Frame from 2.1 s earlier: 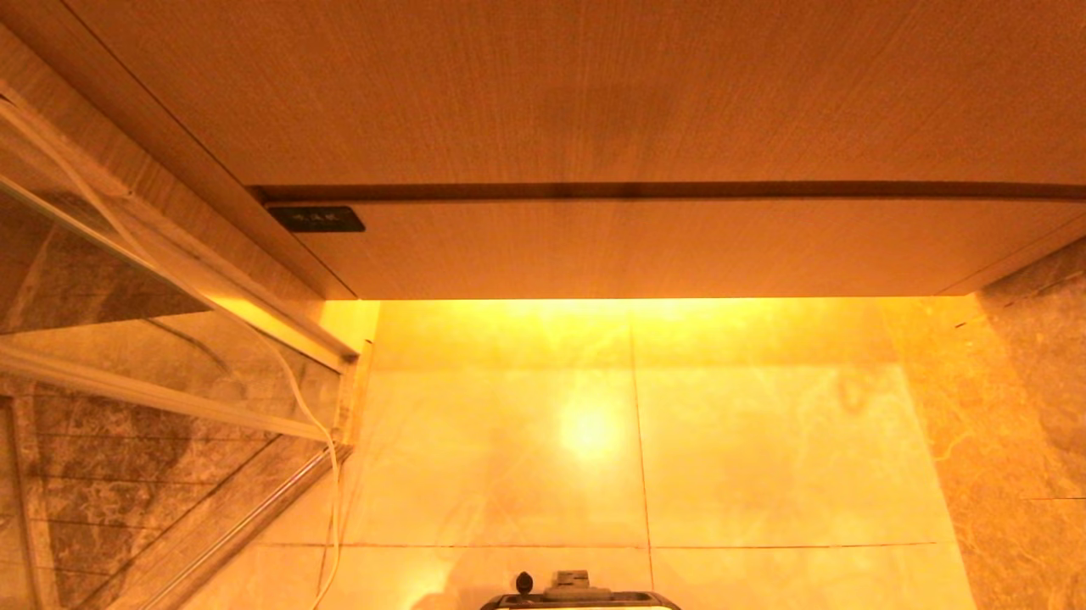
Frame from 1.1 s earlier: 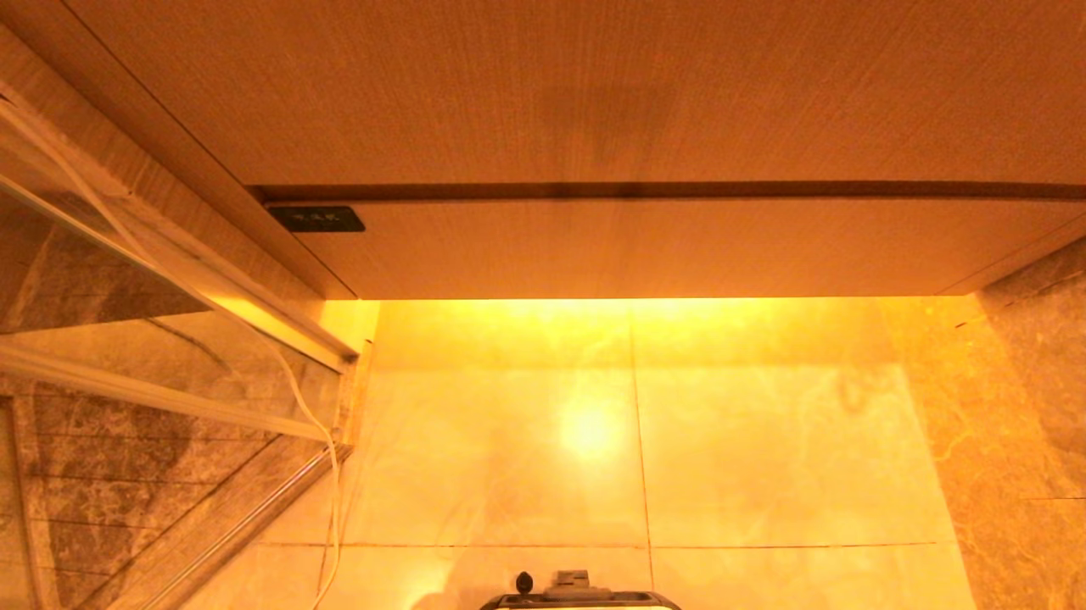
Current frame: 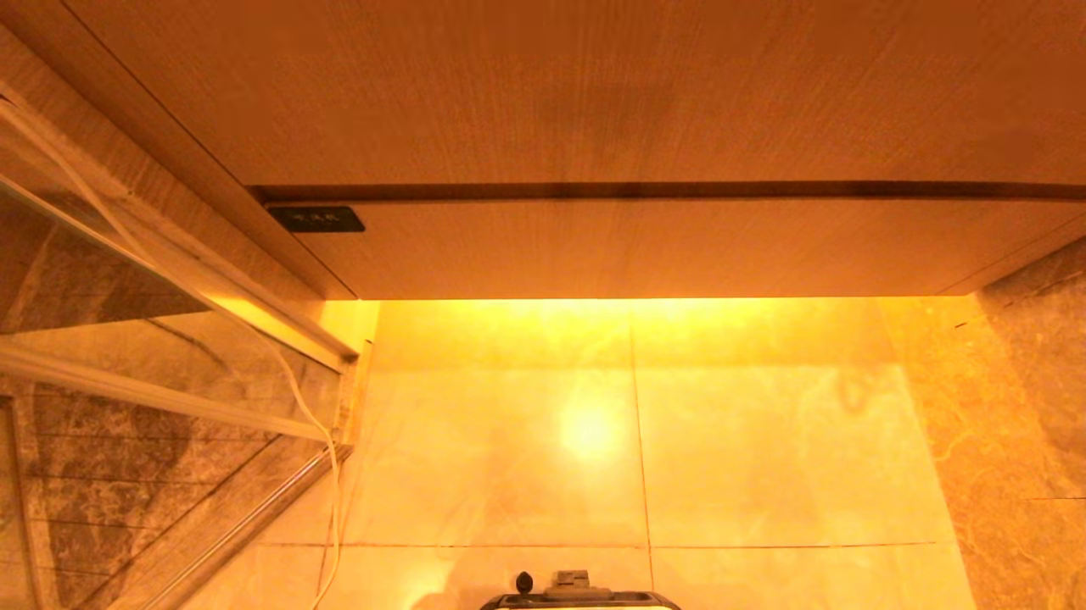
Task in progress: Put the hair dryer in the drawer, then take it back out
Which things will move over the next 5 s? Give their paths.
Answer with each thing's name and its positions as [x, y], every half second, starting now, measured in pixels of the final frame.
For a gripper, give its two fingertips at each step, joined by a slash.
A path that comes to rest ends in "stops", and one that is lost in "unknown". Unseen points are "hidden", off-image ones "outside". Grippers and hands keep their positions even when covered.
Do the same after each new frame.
robot's right gripper: outside outside outside outside outside [1019, 471]/[1019, 468] [978, 390]/[979, 387] [943, 362]/[945, 360] [933, 357]/[935, 354] stops

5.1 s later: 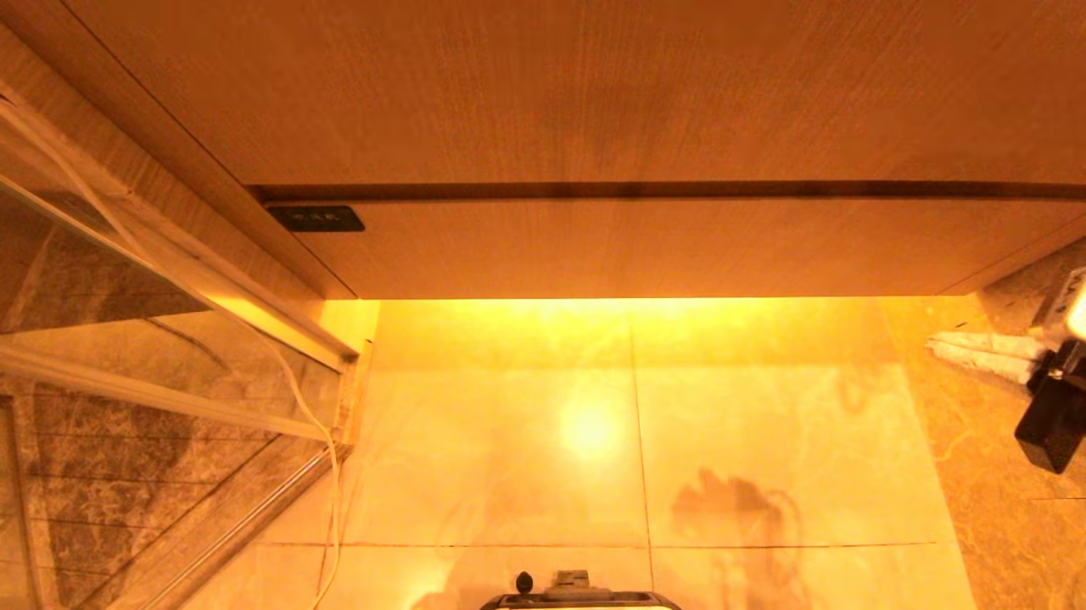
robot's right gripper: [917, 341]/[918, 338] [821, 333]/[822, 330] [797, 345]/[814, 297] [782, 364]/[808, 282] [772, 335]/[807, 242] [739, 312]/[770, 224] [733, 320]/[763, 233] [732, 321]/[762, 234] [732, 322]/[762, 233] [736, 300]/[771, 213] [754, 239]/[802, 158]

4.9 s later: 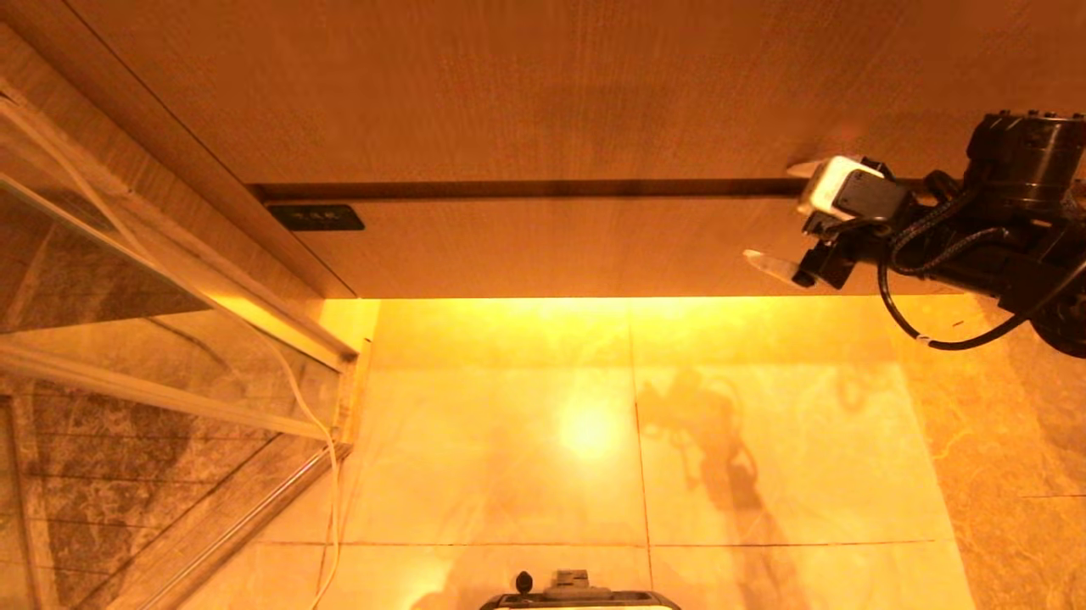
robot's right gripper: [751, 241]/[798, 158] [758, 236]/[808, 156] [759, 234]/[809, 154] [752, 315]/[784, 235] [774, 457]/[777, 365] [775, 457]/[778, 366] [735, 377]/[753, 288] [707, 321]/[737, 231] [705, 322]/[734, 233] [695, 276]/[733, 188] [692, 278]/[728, 192]

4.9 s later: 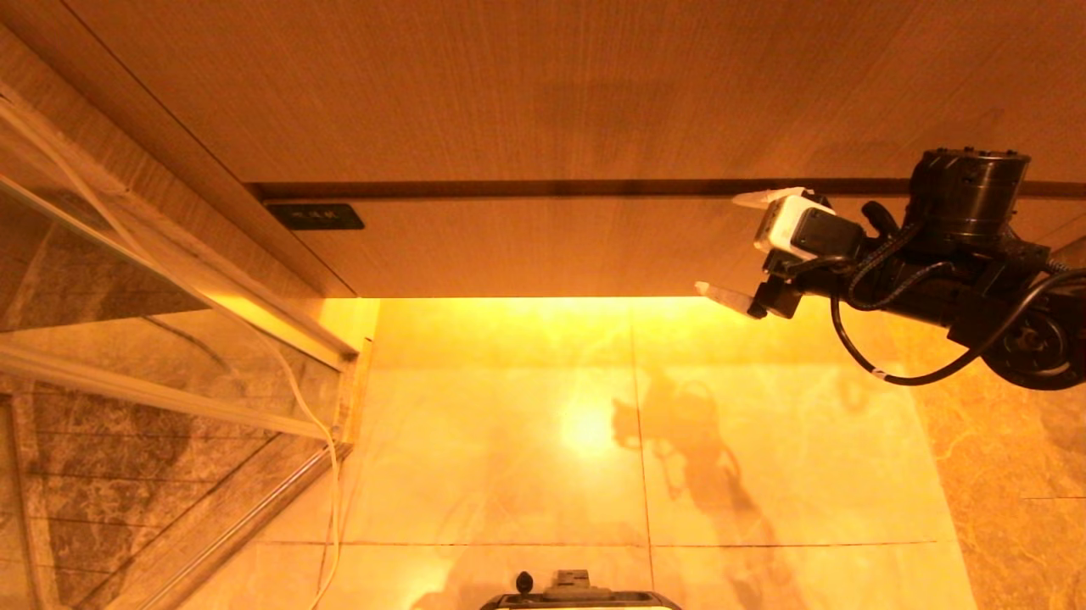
wooden drawer: [669, 247] [669, 247] [669, 247] [669, 247] [669, 247] [669, 248] [669, 251] [669, 262] [669, 285] [669, 308] [669, 319]
robot's right gripper: [692, 278]/[729, 191] [692, 279]/[728, 192] [692, 279]/[728, 193] [696, 274]/[732, 188] [707, 268]/[741, 192] [706, 271]/[739, 197] [707, 307]/[732, 235] [707, 312]/[731, 240] [707, 313]/[730, 241] [724, 352]/[743, 278] [766, 459]/[766, 379]

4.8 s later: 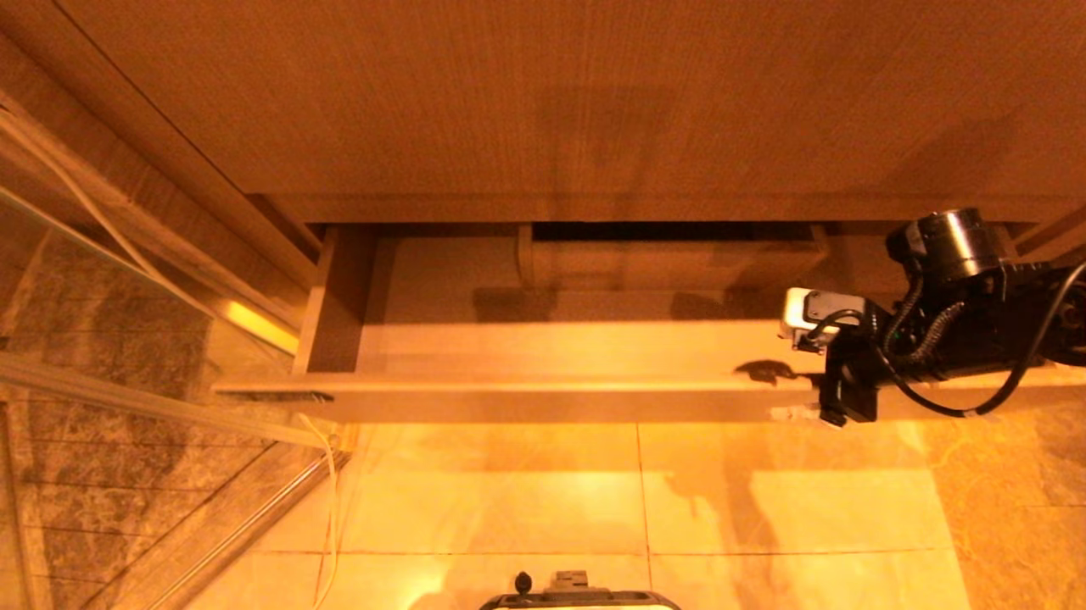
wooden drawer: [669, 322] [669, 316] [669, 309] [669, 306] [669, 310] [669, 314] [669, 319] [669, 324] [669, 338] [669, 356] [669, 378]
robot's right gripper: [760, 443]/[764, 365] [748, 404]/[759, 326] [754, 425]/[761, 346] [753, 422]/[761, 342] [754, 407]/[760, 354] [817, 394]/[817, 369] [841, 360]/[841, 357] [843, 358]/[844, 355] [861, 364]/[861, 361] outside outside

